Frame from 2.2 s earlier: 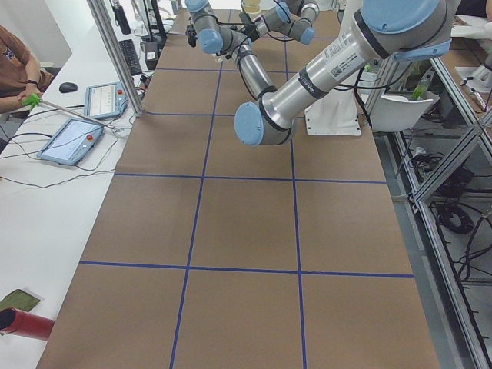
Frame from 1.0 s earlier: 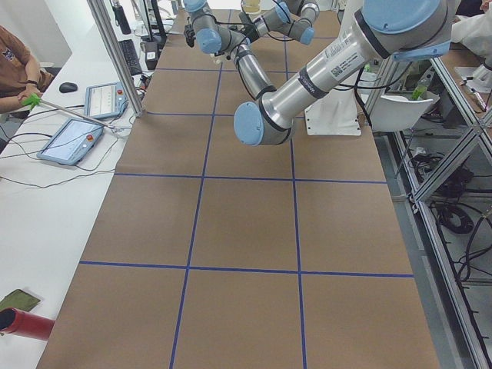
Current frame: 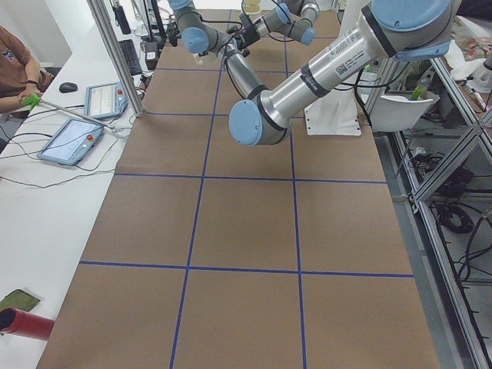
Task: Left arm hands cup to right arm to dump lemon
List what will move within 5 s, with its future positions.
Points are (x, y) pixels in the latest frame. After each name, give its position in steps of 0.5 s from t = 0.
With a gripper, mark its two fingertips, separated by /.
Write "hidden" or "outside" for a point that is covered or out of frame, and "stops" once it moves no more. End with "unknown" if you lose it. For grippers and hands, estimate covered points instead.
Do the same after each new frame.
white mug: (202, 55) (188, 74) (174, 94) (160, 113) (164, 147) (179, 175) (202, 195) (218, 198) (231, 197) (232, 201) (233, 205)
robot's left gripper: (206, 55)/(206, 54) (189, 61)/(189, 60) (174, 87)/(174, 86) (158, 117)/(158, 116) (163, 161)/(164, 160) (185, 194)/(185, 193) (201, 203)/(201, 202) (223, 197)/(223, 197) (232, 202)/(232, 201) (233, 204)/(233, 203) (233, 207)/(233, 202)
robot's right gripper: (228, 61)/(221, 45) (226, 60)/(220, 45) (217, 54)/(210, 39) (205, 46)/(199, 32) (201, 32)/(196, 21) (208, 24)/(204, 15) (211, 24)/(208, 15) stops

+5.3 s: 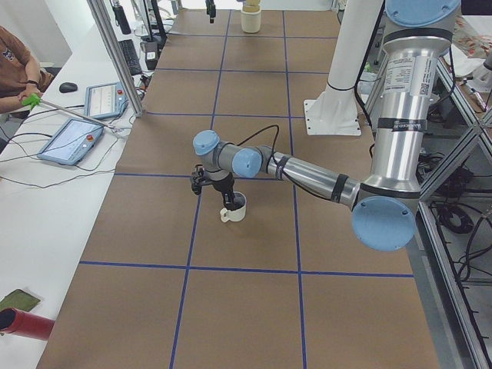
robot's left gripper: (232, 207)/(231, 191) (223, 199)/(224, 178) (214, 208)/(216, 187) (210, 228)/(211, 207) (206, 250)/(211, 226) (210, 266)/(218, 240) (208, 262)/(217, 236) stops
robot's right gripper: (212, 23)/(209, 15) (216, 15)/(213, 7) (234, 5)/outside (245, 5)/outside stops

